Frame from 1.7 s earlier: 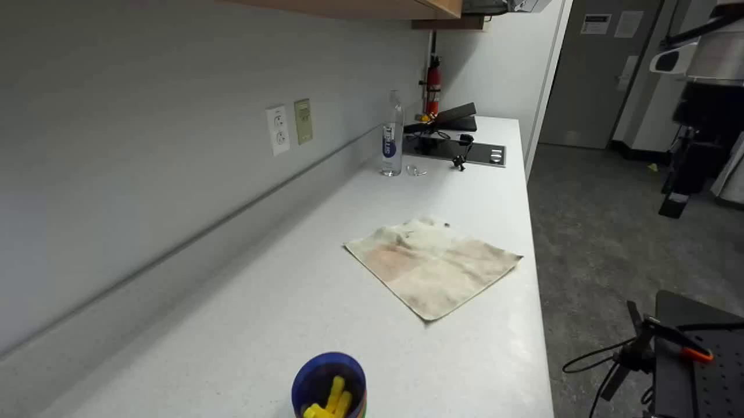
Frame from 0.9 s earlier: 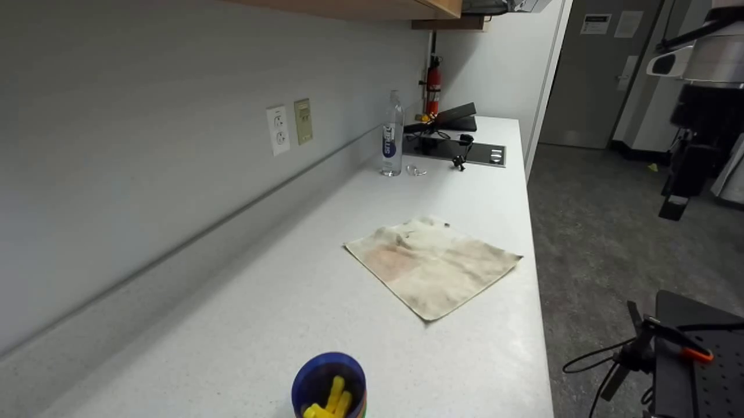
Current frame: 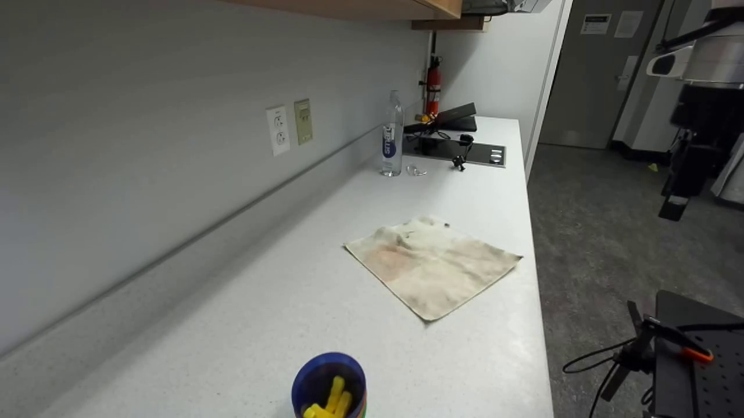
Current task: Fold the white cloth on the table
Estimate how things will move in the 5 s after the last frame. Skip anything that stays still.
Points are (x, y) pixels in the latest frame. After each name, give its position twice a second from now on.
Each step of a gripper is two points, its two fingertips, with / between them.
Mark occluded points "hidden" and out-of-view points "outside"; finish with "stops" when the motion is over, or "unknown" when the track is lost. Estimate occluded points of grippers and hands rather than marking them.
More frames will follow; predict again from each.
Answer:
gripper: (670, 194)/(668, 215) (670, 194)/(668, 215) (669, 193)/(666, 213) (666, 190)/(663, 210) (647, 194)/(642, 214) (648, 192)/(642, 211) (640, 185)/(635, 205) (600, 174)/(592, 192) (554, 182)/(543, 199) (552, 182)/(540, 199) (519, 178)/(506, 194)

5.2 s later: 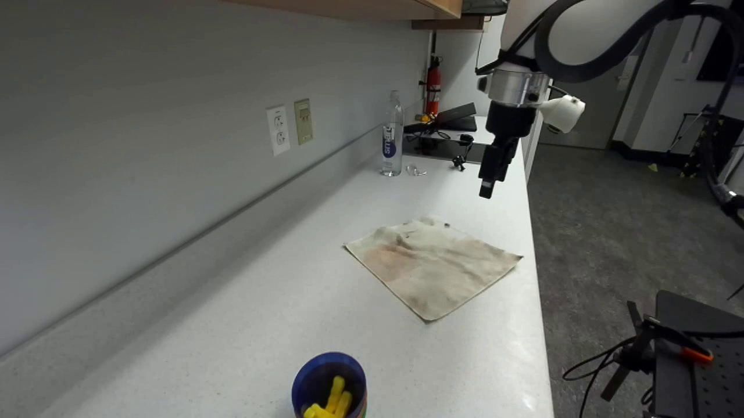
gripper: (498, 180)/(486, 196) (475, 188)/(462, 203) (475, 184)/(462, 199) (464, 189)/(450, 205) (454, 192)/(438, 206) (451, 203)/(435, 217) (444, 203)/(426, 215) (442, 212)/(425, 223) (440, 216)/(426, 226) (433, 219)/(429, 222) (431, 210)/(431, 210)

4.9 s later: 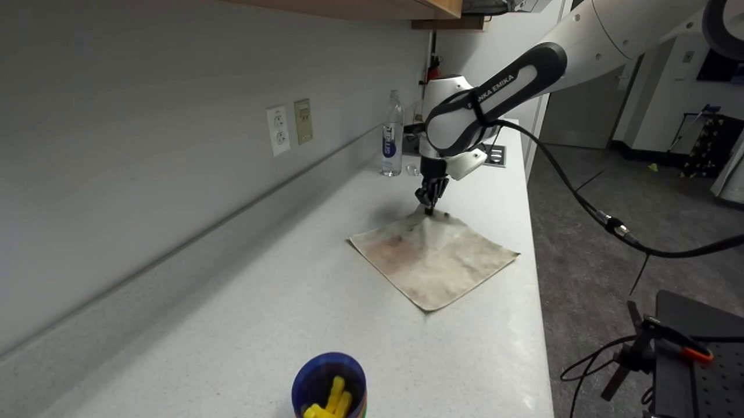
gripper: (431, 213)/(430, 214) (434, 207)/(433, 208) (432, 220)/(431, 221) (428, 236)/(428, 237) (418, 248)/(418, 249) (427, 262)/(427, 263) (440, 271)/(440, 271) (433, 273)/(433, 273) (431, 268)/(432, 278) (432, 252)/(433, 275) (424, 243)/(421, 269)

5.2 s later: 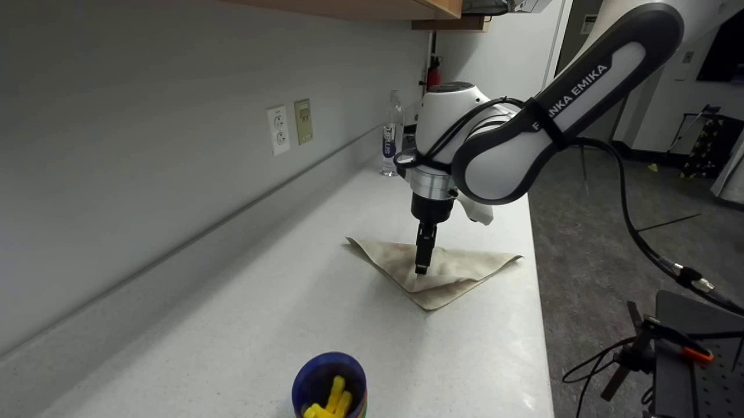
gripper: (424, 244)/(421, 271) (428, 248)/(423, 275) (433, 248)/(426, 276) (446, 260)/(441, 289) (443, 266)/(437, 295) (462, 249)/(459, 276) (482, 229)/(488, 254) (496, 223)/(502, 245) (497, 227)/(503, 250) (504, 240)/(513, 265) (507, 252)/(515, 274)

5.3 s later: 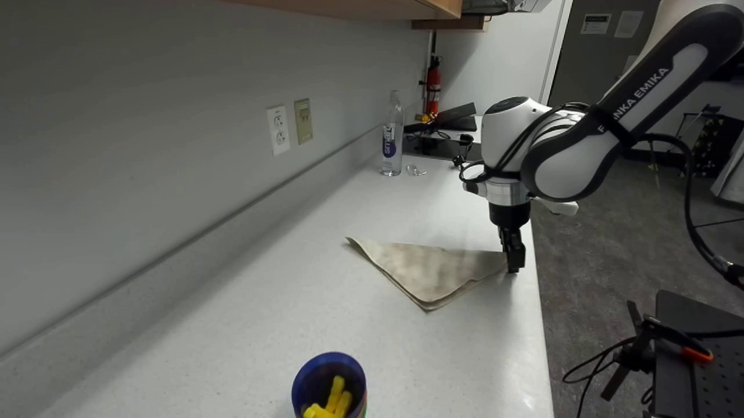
stained white cloth: (432, 268) (446, 268) (459, 267) (471, 267) (472, 265) (465, 265) (454, 265) (446, 264) stops
gripper: (508, 258)/(513, 272) (509, 263)/(510, 264) (521, 262)/(522, 262) (557, 263)/(558, 263) (539, 230)/(540, 231) (489, 229)/(489, 230) (452, 231)/(452, 232) (435, 222)/(436, 224) (432, 211)/(436, 229) (430, 203)/(434, 232) (430, 211)/(434, 239)

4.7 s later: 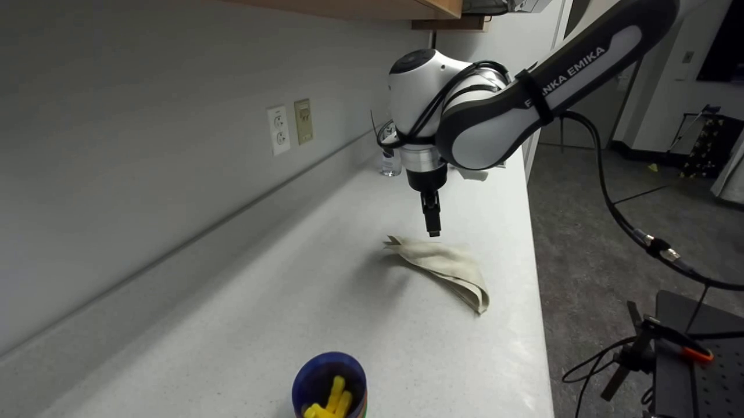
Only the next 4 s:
gripper: (431, 204)/(435, 233) (430, 212)/(434, 240) (431, 213)/(434, 241) (439, 214)/(446, 243) (452, 213)/(458, 244) (458, 184)/(459, 217) (450, 173)/(449, 205) stops

